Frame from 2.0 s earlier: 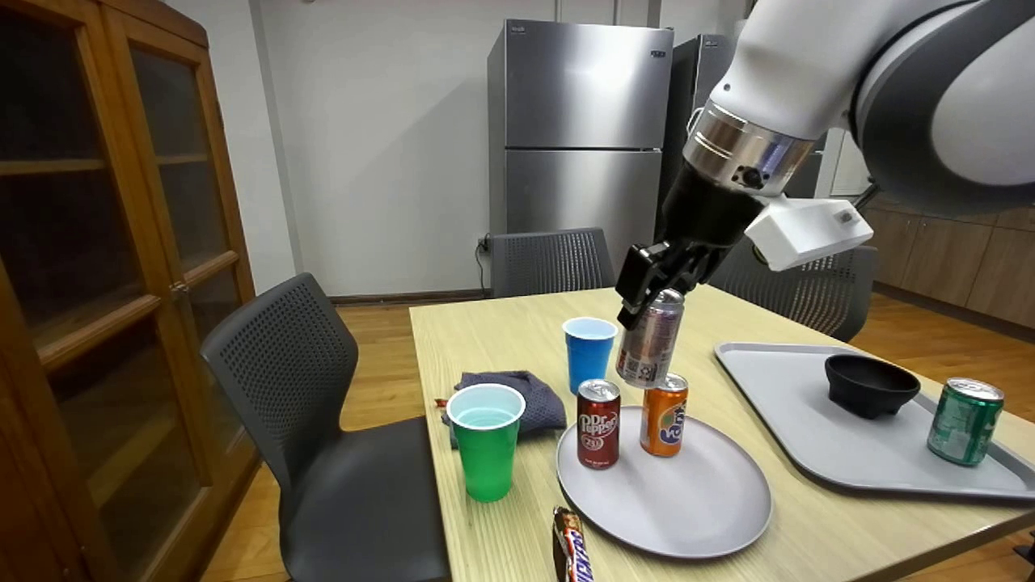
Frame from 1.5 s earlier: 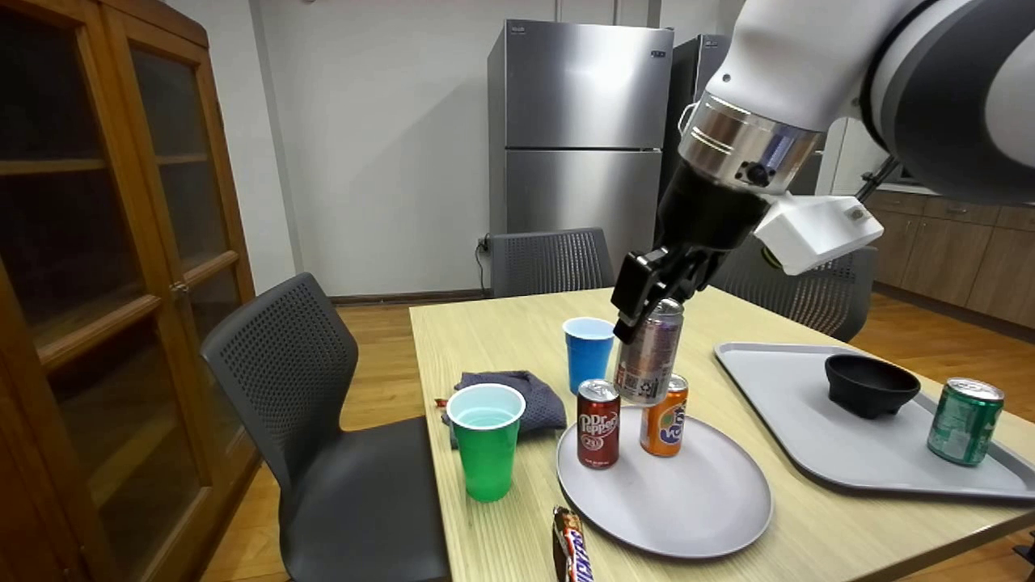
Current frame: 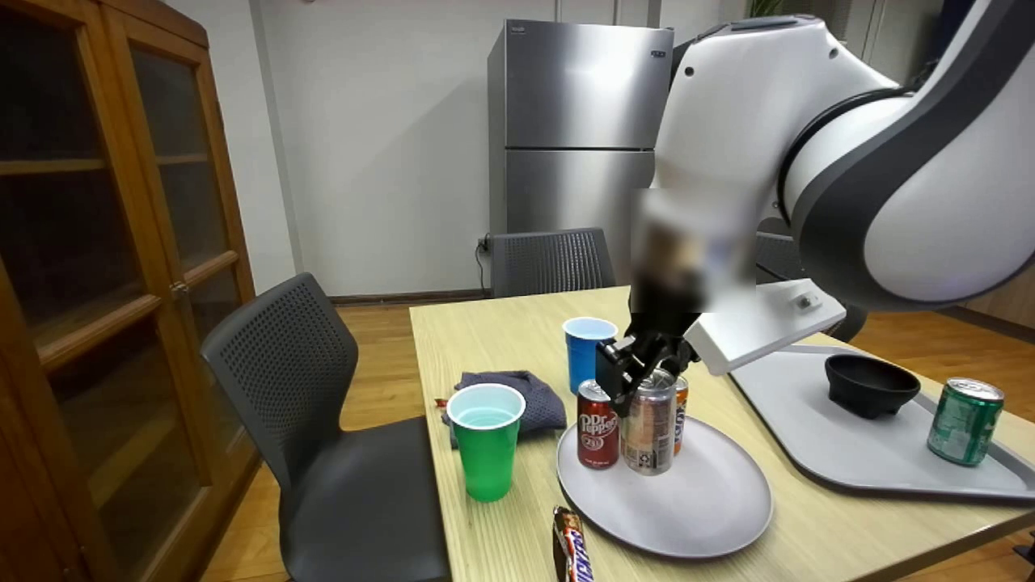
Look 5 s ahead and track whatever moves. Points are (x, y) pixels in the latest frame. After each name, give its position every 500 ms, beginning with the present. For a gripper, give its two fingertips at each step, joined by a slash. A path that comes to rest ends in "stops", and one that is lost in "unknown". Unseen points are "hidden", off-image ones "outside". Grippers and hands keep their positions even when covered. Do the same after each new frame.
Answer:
silver soda can: (649, 422) (641, 442) (642, 453) (644, 461) (647, 468) stops
gripper: (657, 389)/(620, 410) (652, 410)/(612, 429) (654, 426)/(612, 442) (660, 431)/(617, 445) (665, 431)/(619, 446) (666, 404)/(603, 421) (665, 361)/(603, 371) (702, 324)/(642, 330) (761, 303)/(702, 310) (825, 287)/(763, 295) (875, 286)/(806, 293)

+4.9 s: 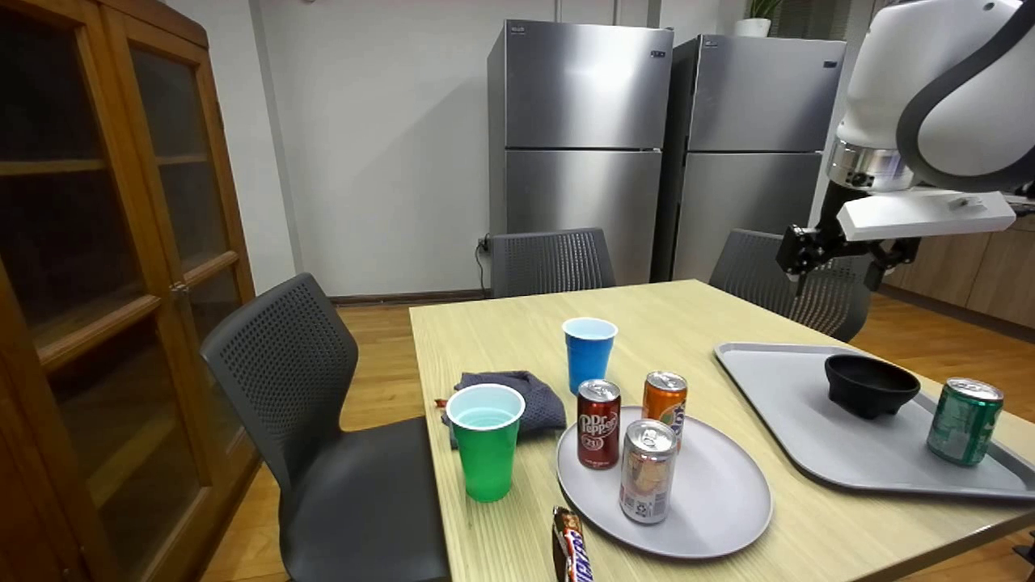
gripper: (865, 285)/(798, 292) (887, 281)/(814, 285) (855, 267)/(785, 268) (802, 262)/(738, 267) (786, 258)/(727, 264) (803, 257)/(743, 261) (845, 257)/(781, 259) (892, 260)/(822, 261) (934, 275)/(858, 273) (991, 310)/(904, 306) (1021, 349)/(928, 340)

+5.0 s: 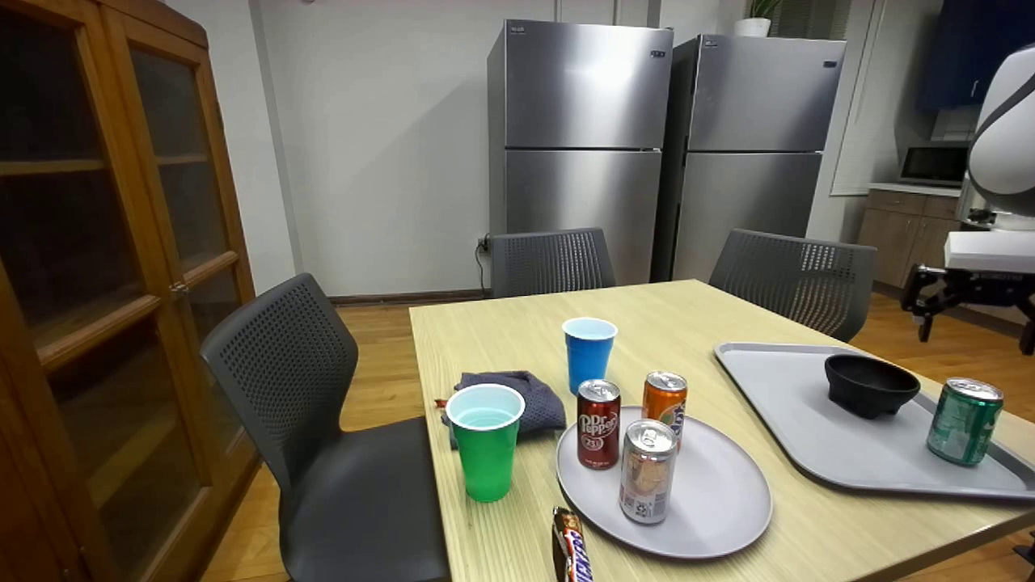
green soda can: (964, 422) (964, 422) (964, 422) (963, 422) (960, 417) (950, 402) (923, 382) (876, 375) (828, 369) (783, 383) (738, 397)
gripper: (1021, 349)/(928, 340) (1033, 386)/(936, 371) (1021, 400)/(928, 382) (1018, 407)/(927, 388) (1000, 409)/(940, 396) (991, 390)/(932, 380) (959, 369)/(903, 362) (908, 359)/(856, 355) (855, 353)/(806, 351) (795, 356)/(748, 355) (751, 375)/(706, 377)

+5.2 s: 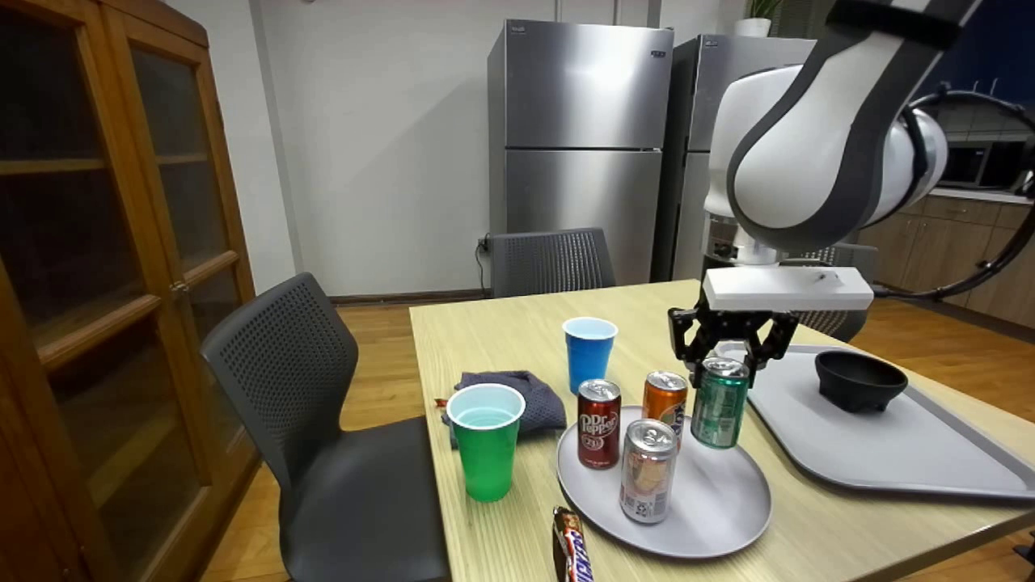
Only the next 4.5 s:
green soda can: (720, 403) (716, 414) (716, 426) (716, 439) (716, 443) stops
gripper: (742, 383)/(697, 385) (739, 393)/(694, 396) (737, 403)/(692, 407) (737, 417)/(692, 422) (740, 407)/(679, 414) (734, 389)/(668, 394) (739, 345)/(675, 347) (752, 311)/(691, 313) stops

